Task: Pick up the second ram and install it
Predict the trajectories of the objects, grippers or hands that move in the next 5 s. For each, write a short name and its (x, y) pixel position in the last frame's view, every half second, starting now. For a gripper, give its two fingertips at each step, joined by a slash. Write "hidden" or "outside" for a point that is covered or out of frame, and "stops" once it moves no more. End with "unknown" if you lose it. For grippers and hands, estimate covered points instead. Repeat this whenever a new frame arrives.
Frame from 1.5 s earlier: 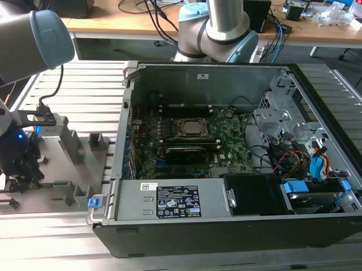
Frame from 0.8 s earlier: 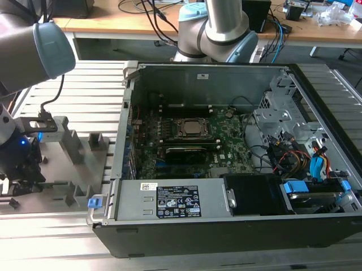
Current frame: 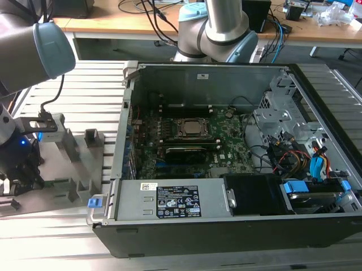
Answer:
green RAM stick: (35, 185) (35, 185) (35, 185) (35, 185) (35, 185) (35, 185) (33, 182) (31, 179) (29, 177) (27, 174) (26, 171)
gripper: (44, 189)/(43, 190) (44, 189)/(43, 190) (44, 189)/(43, 190) (44, 189)/(43, 190) (44, 189)/(43, 190) (44, 188)/(43, 190) (41, 186)/(41, 187) (40, 183)/(39, 185) (38, 181)/(38, 183) (36, 178)/(36, 180) (35, 176)/(34, 178)

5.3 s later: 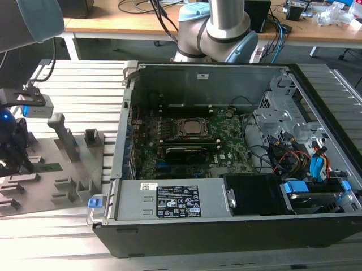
green RAM stick: (24, 169) (22, 166) (20, 163) (19, 160) (16, 157) (13, 152) (10, 148) (7, 144) (4, 139) (2, 133) (0, 124)
gripper: (33, 174)/(33, 176) (31, 171)/(30, 173) (29, 169)/(29, 171) (28, 167)/(27, 169) (26, 164)/(25, 166) (22, 159)/(22, 160) (20, 156)/(19, 157) (18, 152)/(17, 154) (15, 147)/(14, 149) (12, 143)/(11, 145) (6, 135)/(5, 137)

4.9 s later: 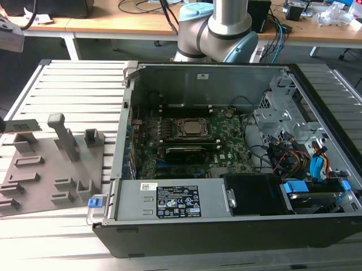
green RAM stick: (0, 126) (0, 117) (0, 108) (0, 104) (0, 104) (14, 99) (46, 92) (70, 89) (92, 87) (112, 86) (132, 86)
gripper: (7, 136)/(6, 138) (1, 127)/outside outside outside (6, 116)/(5, 118) (31, 109)/(30, 110) (61, 101)/(61, 103) (80, 99)/(79, 100) (99, 97)/(98, 99) (120, 95)/(120, 97) (138, 94)/(138, 96)

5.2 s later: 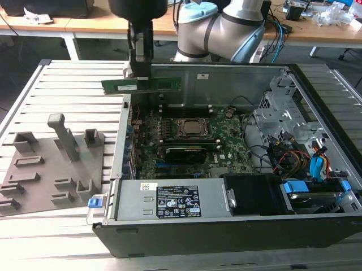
green RAM stick: (141, 86) (165, 86) (181, 88) (191, 90) (202, 95) (208, 98) (210, 100) (210, 101) (210, 101) (209, 104) (208, 107)
gripper: (145, 94)/(145, 95) (168, 94)/(168, 95) (179, 95)/(179, 97) (191, 97)/(191, 99) (202, 101)/(202, 103) (208, 106)/(209, 108) (208, 106)/(209, 108) (208, 106)/(209, 108) (208, 107)/(209, 108) (208, 110)/(208, 111) (207, 113)/(207, 114)

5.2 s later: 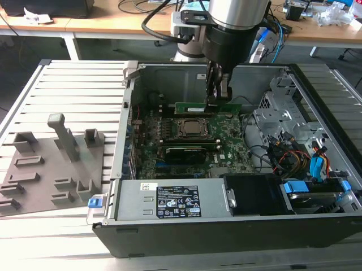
green RAM stick: (208, 108) (207, 112) (207, 115) (206, 118) (205, 122) (205, 125) (204, 124) stops
gripper: (207, 114)/(207, 115) (207, 117)/(207, 119) (206, 119)/(206, 121) (206, 122)/(206, 124) (205, 127)/(205, 128) (204, 129)/(205, 131) (204, 130)/(204, 131) (203, 124)/(203, 125) stops

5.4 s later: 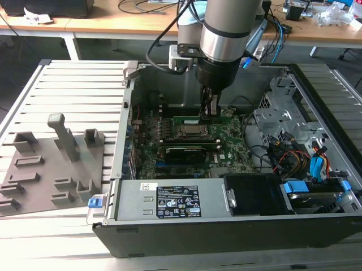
green RAM stick: (203, 121) (202, 123) (201, 125) (201, 126) (200, 128) (199, 130) (197, 132) (195, 134) (193, 136) stops
gripper: (202, 125)/(202, 126) (201, 126)/(202, 127) (200, 128)/(201, 130) (200, 130)/(200, 131) (199, 132)/(200, 133) (199, 133)/(199, 134) (198, 134)/(198, 136) (193, 137)/(193, 138) (192, 139)/(192, 141) stops

